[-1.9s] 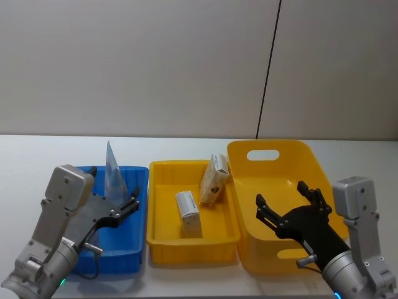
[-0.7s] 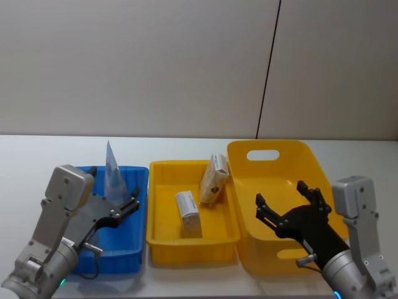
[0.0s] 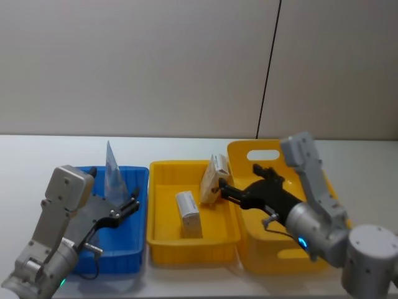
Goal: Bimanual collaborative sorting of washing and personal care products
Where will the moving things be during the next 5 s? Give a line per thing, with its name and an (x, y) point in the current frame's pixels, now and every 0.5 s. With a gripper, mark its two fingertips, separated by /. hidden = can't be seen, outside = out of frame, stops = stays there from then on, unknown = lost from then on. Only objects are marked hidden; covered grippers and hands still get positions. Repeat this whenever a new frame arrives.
white patterned soap box: (189, 214) (189, 214) (189, 214) (189, 214) (189, 214) (189, 214) (186, 214) (182, 214) (206, 188) (231, 162) (261, 141)
robot's right gripper: (219, 180)/(252, 166) (186, 181)/(217, 164) (183, 189)/(214, 170) (178, 196)/(208, 177) (168, 208)/(197, 188) (164, 214)/(192, 194) (169, 211)/(185, 200) (172, 209)/(181, 202) (172, 191)/(181, 185) (195, 152)/(204, 146) (253, 129)/(263, 124)

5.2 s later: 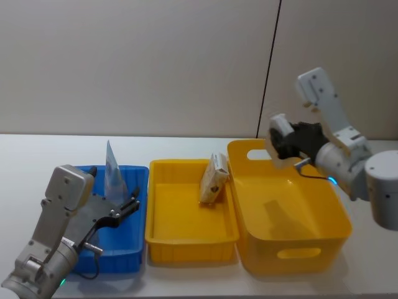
white patterned soap box: (282, 141) (302, 148) (287, 204) (277, 216) (267, 227) stops
robot's left gripper: (96, 170)/(136, 190) (96, 170)/(136, 190) (96, 170)/(136, 190) (82, 150)/(124, 169) (61, 148)/(103, 165) (57, 167)/(96, 183) (55, 185)/(93, 200) (61, 197)/(98, 212) (62, 200)/(101, 214) (66, 201)/(100, 213) (76, 205)/(90, 210)
robot's right gripper: (273, 130)/(283, 125) (294, 136)/(304, 131) (291, 140)/(317, 129) (288, 143)/(324, 128) stops

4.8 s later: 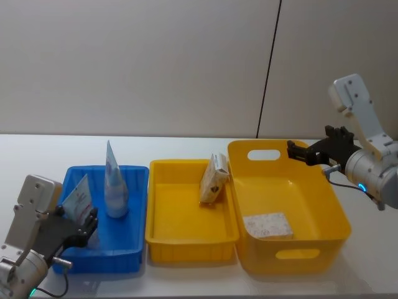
light blue and white tube: (81, 216) (85, 217) (85, 217) (84, 217) (83, 215) (80, 209) (74, 198) (73, 181) (83, 164) (94, 153) (98, 152)
robot's left gripper: (72, 203)/(94, 211) (79, 207)/(86, 210) (79, 207)/(85, 209) (79, 207)/(85, 209) (77, 205)/(83, 207) (69, 196)/(75, 197) (57, 183)/(63, 183) (51, 166)/(56, 164) (58, 150)/(62, 146) (70, 138)/(74, 134) (73, 136)/(77, 133)
robot's right gripper: (289, 144)/(325, 128) (289, 144)/(325, 128) (289, 144)/(325, 128) (289, 144)/(325, 128) (289, 144)/(325, 128) (289, 144)/(325, 128) (289, 144)/(325, 128) (289, 144)/(325, 128) (286, 144)/(321, 128) (263, 150)/(295, 127) (237, 160)/(264, 132)

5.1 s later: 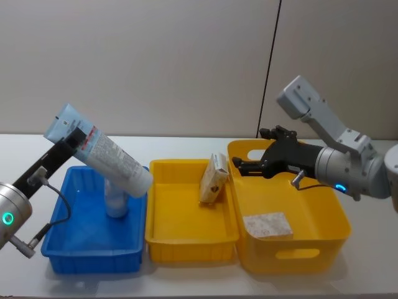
light blue and white tube: (99, 152) (104, 156) (104, 157) (104, 156) (106, 160) (116, 171) (121, 169) (124, 165) stops
robot's left gripper: (74, 138)/(78, 134) (80, 142)/(84, 139) (81, 143)/(85, 140) (80, 142)/(84, 139) (81, 146)/(85, 143) (91, 157)/(95, 154) (97, 154)/(101, 151) (101, 148)/(105, 145) (103, 148)/(107, 145) stops
robot's right gripper: (233, 161)/(259, 132) (219, 153)/(239, 123) (194, 151)/(207, 121) (179, 164)/(190, 134) (169, 170)/(180, 139) (161, 169)/(172, 138) (158, 177)/(168, 146) (152, 179)/(162, 148) (145, 181)/(155, 150) (138, 185)/(146, 154) (132, 187)/(139, 155)

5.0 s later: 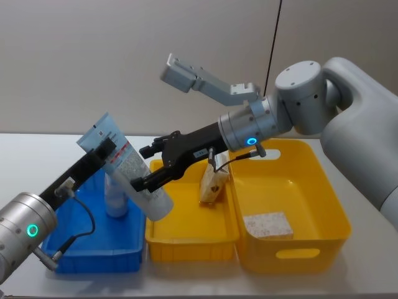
light blue and white tube: (125, 168) (124, 167) (121, 161) (123, 154) (123, 150) (125, 150) (127, 150) (132, 149) (155, 144) (201, 137) (250, 132)
robot's left gripper: (104, 147)/(108, 144) (101, 146)/(105, 143) (98, 141)/(102, 138) (99, 136)/(103, 132) (99, 134)/(103, 130) (99, 133)/(103, 130) (98, 133)/(105, 127) (93, 137)/(114, 121) (89, 140)/(116, 119) stops
robot's right gripper: (132, 187)/(139, 155) (128, 187)/(136, 156) (127, 187)/(135, 156) (126, 187)/(134, 156) (127, 181)/(132, 162) (129, 176)/(132, 166) (130, 174)/(132, 167) (131, 173)/(132, 168) (155, 166)/(157, 161) (206, 155)/(208, 151) (252, 150)/(255, 147)

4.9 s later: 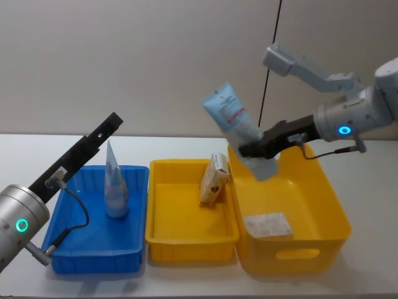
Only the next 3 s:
light blue and white tube: (241, 132) (285, 134) (298, 138) (285, 140) (281, 146) (278, 194) (278, 194)
robot's right gripper: (243, 151)/(246, 147) (285, 151)/(289, 148) (295, 154)/(299, 152) (283, 156)/(287, 154) (280, 160)/(286, 156) (273, 164)/(291, 154) (271, 165)/(293, 153)

